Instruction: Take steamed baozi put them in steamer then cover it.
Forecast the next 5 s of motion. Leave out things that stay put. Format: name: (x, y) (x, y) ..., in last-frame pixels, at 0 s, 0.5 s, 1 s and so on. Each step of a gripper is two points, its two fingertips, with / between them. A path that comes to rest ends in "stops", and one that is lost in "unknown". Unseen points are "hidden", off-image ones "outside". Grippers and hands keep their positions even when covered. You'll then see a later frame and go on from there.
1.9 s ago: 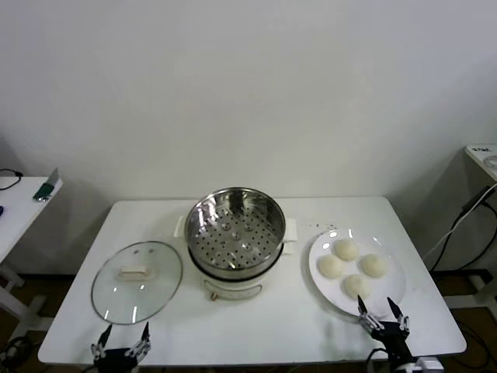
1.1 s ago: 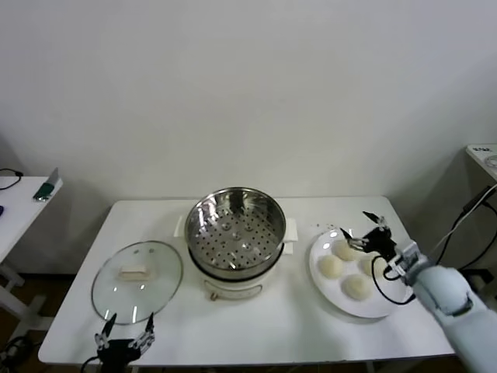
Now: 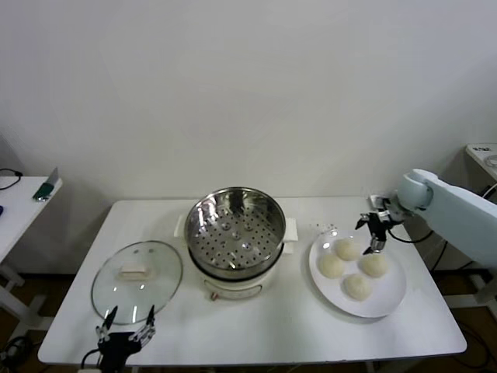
white steamed baozi: (346, 249) (346, 249) (340, 237) (324, 209) (285, 197) (248, 201) (239, 212) stops
robot's right gripper: (355, 233)/(362, 258) (348, 236)/(354, 260) (347, 237)/(352, 256) (320, 195)/(332, 214) (256, 183)/(279, 194) (232, 203)/(256, 207) (230, 210)/(252, 214) (228, 196)/(255, 204) (301, 183)/(322, 204) (337, 233)/(346, 260) (336, 251)/(340, 277)

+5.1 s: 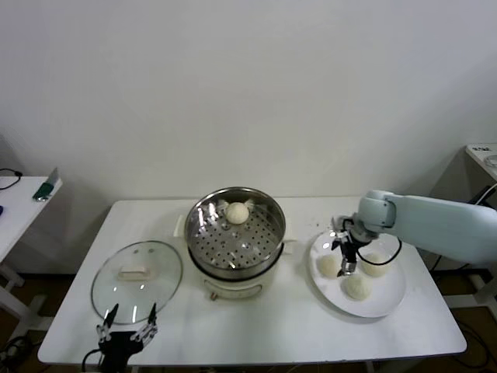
white steamed baozi: (331, 267) (329, 265) (288, 245) (246, 224) (219, 218) (212, 231) stops
white steamed baozi: (357, 287) (357, 287) (357, 287) (357, 287) (357, 287) (357, 287) (357, 287) (357, 287) (357, 287) (355, 276) (354, 265)
robot's right gripper: (335, 253)/(339, 278) (332, 253)/(335, 273) (316, 202)/(320, 223) (243, 193)/(247, 216) (213, 213)/(216, 234) (214, 221)/(216, 243) (243, 202)/(250, 229) (333, 220)/(343, 248) (362, 260)/(371, 289) (362, 271)/(368, 300) (357, 272)/(362, 293)

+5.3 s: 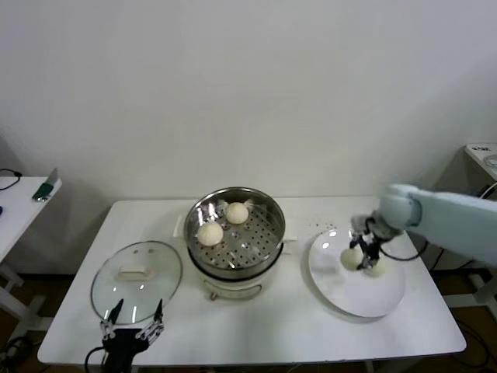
white steamed baozi: (353, 259) (289, 230) (245, 228) (234, 253) stops
white steamed baozi: (374, 265) (374, 265) (374, 265) (374, 265) (374, 265) (374, 265) (374, 265) (374, 265) (373, 264) (363, 239) (295, 207)
robot's right gripper: (346, 234)/(354, 254) (270, 191)/(290, 205) (230, 232)/(254, 237) (224, 254)/(248, 257) (231, 230)/(261, 238) (333, 195)/(354, 219) (376, 233)/(387, 260) (377, 249)/(386, 275) (374, 255)/(381, 277) (357, 222)/(363, 243) (288, 189)/(294, 213)

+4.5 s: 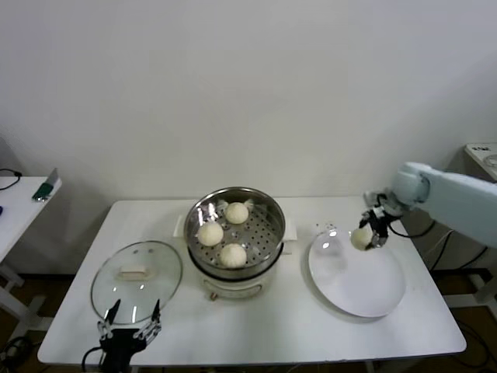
white steamed baozi: (363, 239) (295, 207) (266, 217) (259, 230) stops
robot's left gripper: (118, 299)/(156, 298) (118, 297)/(156, 296) (115, 298)/(153, 297) (115, 297)/(154, 296) (115, 297)/(153, 296) (114, 294)/(152, 293) (113, 281)/(151, 283) (111, 278)/(149, 281) (87, 268)/(126, 274) (113, 270)/(133, 283) (122, 262)/(133, 277)
robot's right gripper: (357, 222)/(363, 243) (288, 189)/(294, 213) (262, 212)/(269, 234) (261, 222)/(267, 243) (256, 214)/(264, 240) (254, 159)/(247, 185) (313, 152)/(291, 169) (364, 206)/(338, 216) (372, 256)/(344, 262) (379, 276)/(349, 280) (383, 285)/(352, 287)

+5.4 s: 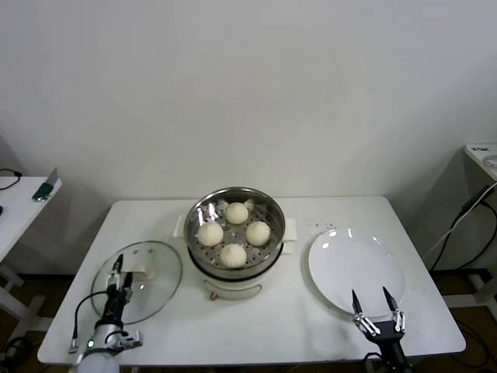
glass lid with cream handle: (137, 282) (135, 281) (124, 272) (138, 252) (169, 227) (206, 219) (238, 223) (235, 226) stops
robot's left gripper: (122, 255)/(131, 270) (124, 259)/(128, 264) (118, 254)/(119, 256) (100, 219)/(101, 221) (139, 194)/(140, 196) (206, 192)/(207, 194) (229, 194)/(229, 196) (226, 199)/(226, 201) (225, 203)/(225, 205) (224, 202)/(226, 210) (219, 197)/(229, 219)
robot's right gripper: (384, 288)/(353, 290) (385, 288)/(354, 290) (386, 287)/(355, 289) (389, 288)/(357, 289) (390, 286)/(358, 287) (391, 282)/(359, 283) (395, 280)/(362, 280) (396, 281)/(363, 280) (396, 281)/(363, 280) (393, 280)/(361, 280) (386, 278)/(354, 280)

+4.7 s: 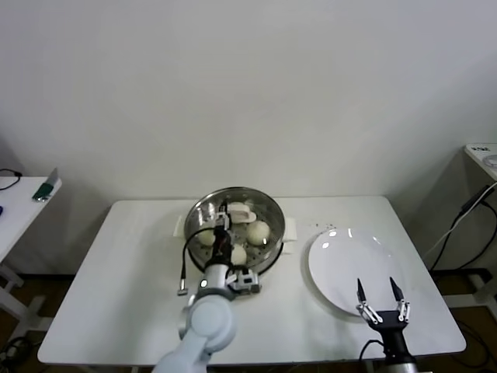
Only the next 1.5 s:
robot's left gripper: (224, 200)/(228, 214) (212, 197)/(228, 220) (143, 215)/(177, 229) (110, 265)/(147, 267)

